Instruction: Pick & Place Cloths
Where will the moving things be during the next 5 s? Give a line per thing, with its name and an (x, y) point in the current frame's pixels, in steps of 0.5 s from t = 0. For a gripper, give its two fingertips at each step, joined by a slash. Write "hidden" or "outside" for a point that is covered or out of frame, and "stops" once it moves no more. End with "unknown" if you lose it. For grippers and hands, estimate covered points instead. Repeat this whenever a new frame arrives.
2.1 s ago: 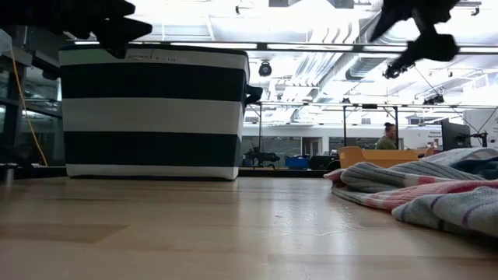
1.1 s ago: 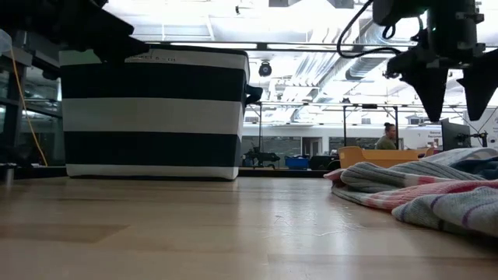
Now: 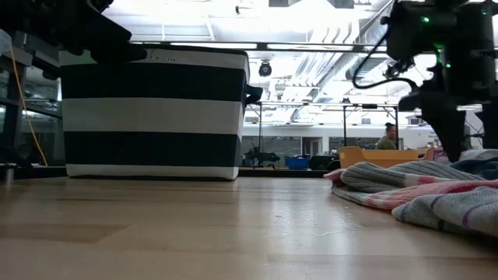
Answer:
white sock: (465, 162) (465, 166) (465, 166) (442, 164) (370, 131) (326, 47) (310, 26) (285, 22) (250, 23) (222, 25) (214, 30)
blue sock: (479, 170) (479, 170) (478, 168) (440, 166) (358, 145) (342, 159) stops
gray and pink sock: (409, 187) (409, 187) (409, 187) (391, 187) (375, 187) stops
robot's left gripper: (148, 35)/(134, 16) (148, 35)/(134, 16) (148, 36)/(134, 17) (147, 39)/(134, 20) (147, 39)/(134, 20) (149, 37)/(137, 16) (162, 32)/(151, 12) (177, 11)/outside outside outside outside
robot's right gripper: (457, 159)/(495, 155) (468, 184)/outside (469, 189)/(489, 189) (410, 172)/(413, 173) (349, 107)/(351, 109) (323, 19)/(323, 22) outside outside outside outside outside

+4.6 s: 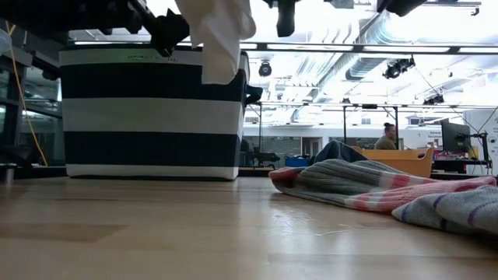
white sock: (216, 26) (214, 31) (212, 36) (209, 41) (214, 46) (202, 43) (158, 30) (88, 17) (28, 4) hidden hidden
robot's right gripper: outside outside outside outside outside outside/(230, 4) outside/(257, 19) outside/(261, 30) stops

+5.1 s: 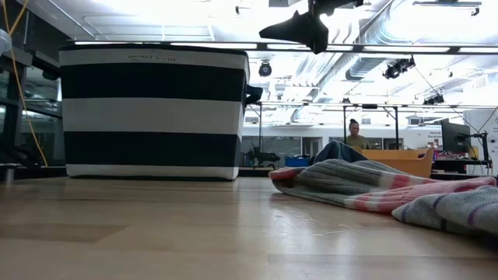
robot's left gripper: outside outside outside outside outside outside (141, 6)/outside (137, 23)/outside (137, 54)/(134, 32) (140, 67)/(131, 45) (134, 47)/(117, 22)
robot's right gripper: outside/(262, 33) outside/(263, 34) outside/(263, 35) (254, 3)/(265, 39) (254, 3)/(265, 39) (267, 31)/(280, 64) (323, 82)/(338, 103) (346, 112)/(363, 124) (339, 122)/(356, 138) (337, 121)/(353, 136) (329, 114)/(346, 131)

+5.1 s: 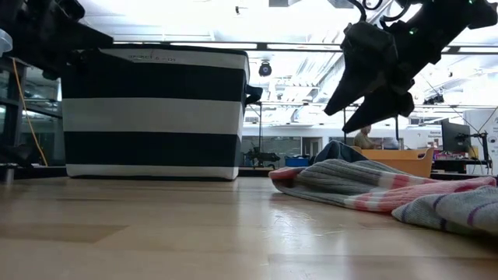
robot's left gripper: (133, 47)/(115, 23) (132, 58)/(113, 34) (131, 58)/(111, 35) (139, 68)/(123, 47) (138, 90)/(129, 74) stops
robot's right gripper: (328, 112)/(344, 130) (324, 107)/(339, 126) (317, 106)/(332, 125) (316, 104)/(330, 123) (317, 105)/(330, 123) (326, 115)/(342, 134) (359, 129)/(366, 143) (365, 125)/(367, 136) (349, 154)/(351, 151) (341, 157)/(345, 153) (344, 158)/(345, 157)

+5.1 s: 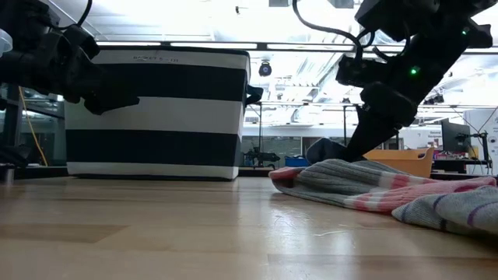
blue sock: (336, 158) (335, 150) (338, 124) (355, 101) (366, 98) (373, 110) (378, 128) (380, 143) (381, 150) (380, 155) (380, 159)
robot's right gripper: (345, 158)/(345, 158) (339, 142)/(339, 142) (334, 94)/(334, 94) (348, 56)/(348, 56) (358, 65)/(358, 65) (376, 74)/(376, 74) (374, 104)/(374, 104) (384, 134)/(384, 134) (389, 149)/(389, 149) (389, 151)/(389, 151) (385, 152)/(391, 152)

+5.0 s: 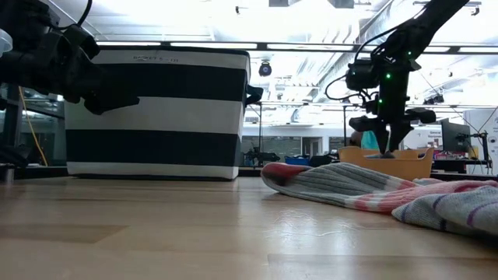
gray and pink sock: (372, 188) (372, 188) (372, 188) (372, 188) (372, 188) (372, 188) (371, 190) (368, 190) (366, 165) (364, 134) (363, 103)
robot's right gripper: (385, 152)/(391, 152) (373, 142)/(392, 141) (356, 111)/(373, 117) (351, 92)/(362, 104) (343, 78)/(345, 94) (324, 132)/(326, 138) (317, 175)/(322, 171) (320, 199)/(326, 193) (319, 189)/(320, 188) (315, 113)/(315, 113) (338, 79)/(338, 79)

